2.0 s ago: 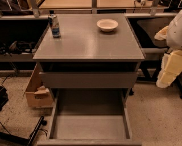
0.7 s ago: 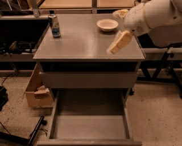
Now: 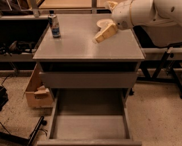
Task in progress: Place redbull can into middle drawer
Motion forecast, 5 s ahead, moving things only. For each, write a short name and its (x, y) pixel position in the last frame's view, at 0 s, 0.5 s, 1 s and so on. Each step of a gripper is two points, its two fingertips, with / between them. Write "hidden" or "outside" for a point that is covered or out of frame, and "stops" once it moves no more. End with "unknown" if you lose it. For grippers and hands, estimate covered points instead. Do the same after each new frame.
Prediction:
blue and silver Red Bull can: (55, 26) (55, 26) (55, 26) (55, 26) (55, 26) (55, 26) (55, 26) (54, 26) (55, 25) (54, 25) (56, 18)
robot gripper with yellow fingers: (94, 41)/(106, 4) (84, 38)/(97, 7) (70, 32)/(84, 9) (61, 31)/(76, 12) (53, 31)/(70, 15) (49, 30)/(63, 17) (46, 29)/(56, 19) (48, 27)/(53, 21) (49, 26)/(52, 21) (48, 26)/(51, 21) (49, 19)/(53, 13)

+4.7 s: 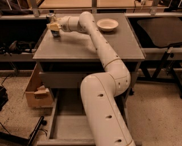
blue and silver Red Bull can: (53, 25) (57, 15) hidden hidden hidden (87, 32) (90, 67) (88, 90) (90, 94) (90, 91) (88, 92)
robot gripper with yellow fingers: (47, 26)/(51, 21) (50, 16)/(54, 10) outside outside outside (77, 34)/(83, 26) (82, 69)/(88, 62) (81, 91)/(87, 84) (84, 94)/(89, 88) (84, 91)/(90, 86) (82, 94)/(87, 88)

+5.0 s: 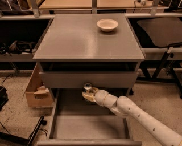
blue and silver Red Bull can: (88, 92) (88, 99) (87, 104) (86, 106) (86, 105) (87, 109) stops
robot gripper with yellow fingers: (82, 94)/(87, 88) (83, 101)/(87, 95) (82, 106)/(86, 100) (81, 108)/(85, 102) (82, 107)/(85, 101) (81, 111)/(86, 99) (83, 117)/(90, 96) (87, 117)/(93, 94) (93, 118)/(97, 94) (103, 115)/(109, 91) (113, 110)/(121, 85)

